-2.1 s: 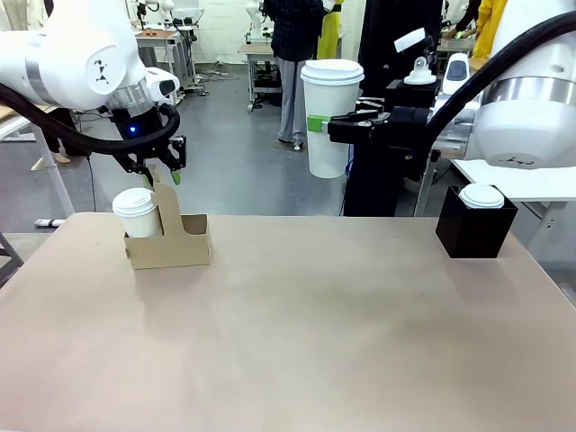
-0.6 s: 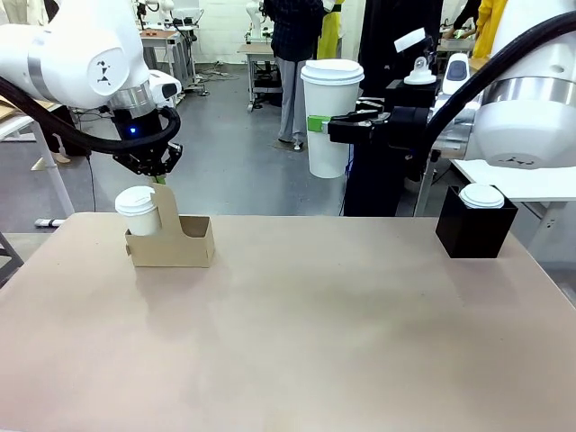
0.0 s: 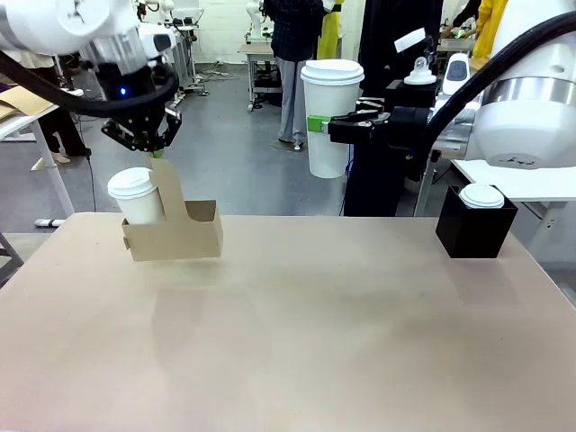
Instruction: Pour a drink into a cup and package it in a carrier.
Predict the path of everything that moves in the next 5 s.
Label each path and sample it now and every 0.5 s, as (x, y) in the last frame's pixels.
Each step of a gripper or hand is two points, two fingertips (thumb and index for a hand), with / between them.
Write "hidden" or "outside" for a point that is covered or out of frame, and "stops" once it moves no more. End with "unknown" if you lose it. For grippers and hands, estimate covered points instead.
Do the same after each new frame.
brown cardboard cup carrier: (172, 225) (194, 252) (211, 289) (226, 295) (267, 318) (275, 335) (276, 339) stops
white lidded paper cup: (140, 205) (158, 228) (176, 266) (192, 271) (233, 294) (242, 314) (243, 317) stops
white lidded paper cup: (330, 116) (330, 116) (330, 116) (330, 116) (330, 116) (330, 116) (330, 116) (330, 116) (330, 116) (330, 116) (338, 151)
hand on the right: outside outside outside outside (395, 154)/(401, 158) (382, 151)/(388, 155) outside outside (350, 151)/(353, 156) (349, 164)/(350, 168) (358, 180)/(361, 185)
robot's left gripper: (167, 165)/(166, 165) (192, 190)/(191, 190) (211, 221)/(210, 221) (230, 228)/(229, 228) (277, 260)/(276, 260) (284, 279)/(283, 279) (289, 285)/(288, 285) (303, 283)/(274, 284) (302, 283)/(272, 284) (309, 276)/(267, 278) (292, 209)/(232, 215)
robot's right gripper: (326, 111)/(309, 122) (326, 112)/(309, 123) (326, 112)/(309, 123) (326, 112)/(309, 123) (326, 112)/(309, 123) (326, 112)/(309, 123) (326, 112)/(309, 123) (326, 112)/(309, 123) (326, 112)/(309, 123) (327, 113)/(310, 124) (330, 151)/(321, 160)

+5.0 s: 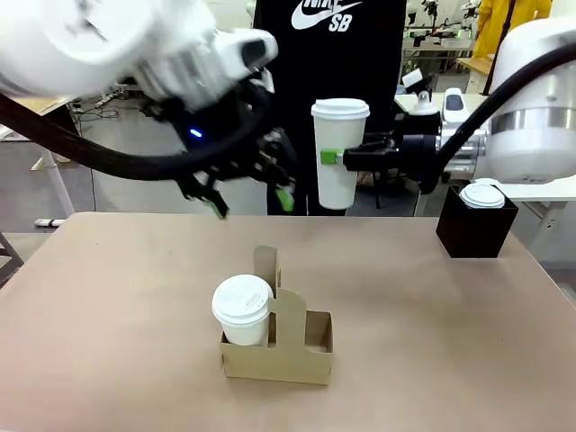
brown cardboard cup carrier: (277, 341) (277, 341) (277, 341) (277, 341) (277, 341) (278, 341) (283, 341) (291, 341) stops
white lidded paper cup: (244, 320) (244, 320) (244, 320) (244, 320) (244, 320) (245, 319) (250, 319) (259, 319) stops
white lidded paper cup: (338, 151) (337, 236) (332, 248) (327, 260) (322, 273) (321, 288) (321, 305) (324, 319) (326, 323) stops
hand on the left: outside (265, 189)/(262, 193) (256, 198)/(252, 202) (247, 207)/(242, 212) (244, 214)/(239, 220) (263, 214)/(257, 219) (263, 213)/(256, 217) (266, 213)/(260, 217) stops
hand on the right: (358, 180)/(361, 185) (361, 182)/(364, 186) (357, 193)/(361, 197) (353, 204)/(358, 208) (352, 213)/(358, 217) (363, 215)/(370, 220) (366, 215)/(372, 220) (369, 215)/(375, 220) stops
robot's left gripper: (292, 209)/(232, 215) (172, 200)/(140, 199) (179, 200)/(145, 197) (140, 222)/(115, 209) (117, 213)/(103, 196) stops
robot's right gripper: (330, 151)/(321, 160) (321, 230)/(327, 246) (319, 230)/(326, 247) (299, 246)/(313, 274) (301, 266)/(317, 292) (299, 281)/(316, 307) (299, 301)/(318, 327) (304, 313)/(327, 344) (318, 299)/(347, 335) (350, 279)/(375, 315) (430, 201)/(425, 224)

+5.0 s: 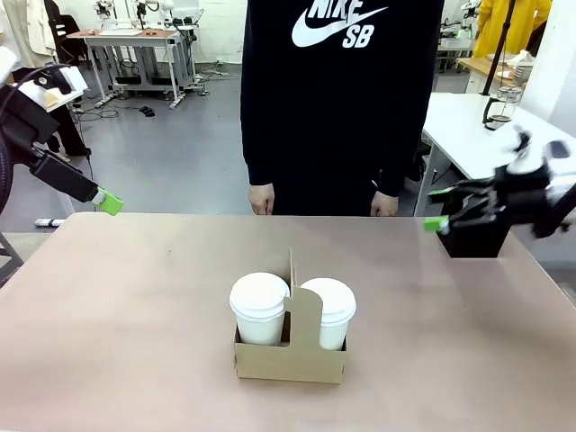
brown cardboard cup carrier: (291, 341) (291, 341) (291, 341) (291, 341) (291, 341) (292, 328) (308, 267) (378, 202) (449, 136) (500, 116) (514, 121)
white lidded paper cup: (260, 319) (260, 319) (260, 319) (260, 319) (260, 319) (262, 306) (283, 251) (359, 188) (434, 124) (488, 108) (503, 112)
white lidded paper cup: (327, 324) (327, 324) (327, 324) (327, 324) (327, 324) (328, 311) (341, 253) (405, 190) (470, 127) (513, 109) (526, 113)
hand on the left: (270, 213)/(264, 217) (271, 213)/(265, 217) (275, 213)/(269, 218) (298, 190)/(292, 198) (301, 231)/(280, 251) (300, 263)/(290, 270) (322, 199)/(315, 210) (393, 143)/(392, 151) (465, 86)/(468, 92) (526, 70)/(527, 77) (543, 81)/(544, 86)
hand on the right: (373, 215)/(379, 220) (374, 215)/(381, 220) (380, 216)/(387, 222) (386, 215)/(392, 220) (359, 211)/(362, 215) (335, 193)/(337, 197) (327, 185)/(326, 190) outside outside outside outside
robot's right gripper: (430, 201)/(425, 224) (464, 189)/(444, 200) stops

